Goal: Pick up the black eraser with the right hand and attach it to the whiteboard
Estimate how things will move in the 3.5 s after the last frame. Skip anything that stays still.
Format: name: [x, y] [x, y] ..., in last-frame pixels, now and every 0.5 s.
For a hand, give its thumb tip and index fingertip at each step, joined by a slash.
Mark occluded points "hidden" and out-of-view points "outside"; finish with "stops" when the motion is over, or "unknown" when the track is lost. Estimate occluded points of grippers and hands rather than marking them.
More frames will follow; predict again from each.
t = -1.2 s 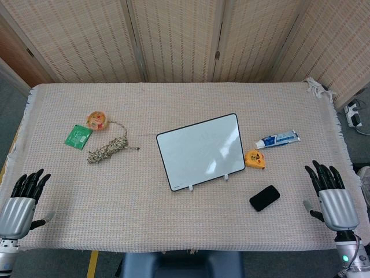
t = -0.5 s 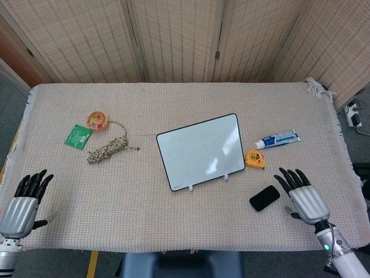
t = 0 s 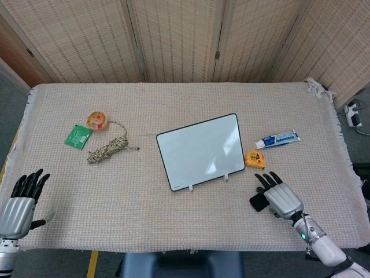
black eraser: [265, 198] [265, 198] [265, 197] [253, 178] [230, 159] [221, 152] [216, 147] [216, 147]
right hand: [269, 209]/[257, 189] [271, 207]/[259, 188] [270, 205]/[260, 185] [259, 185]/[252, 166] [236, 167]/[230, 149] [229, 164]/[222, 141] [226, 163]/[217, 135] [293, 203]/[290, 169]

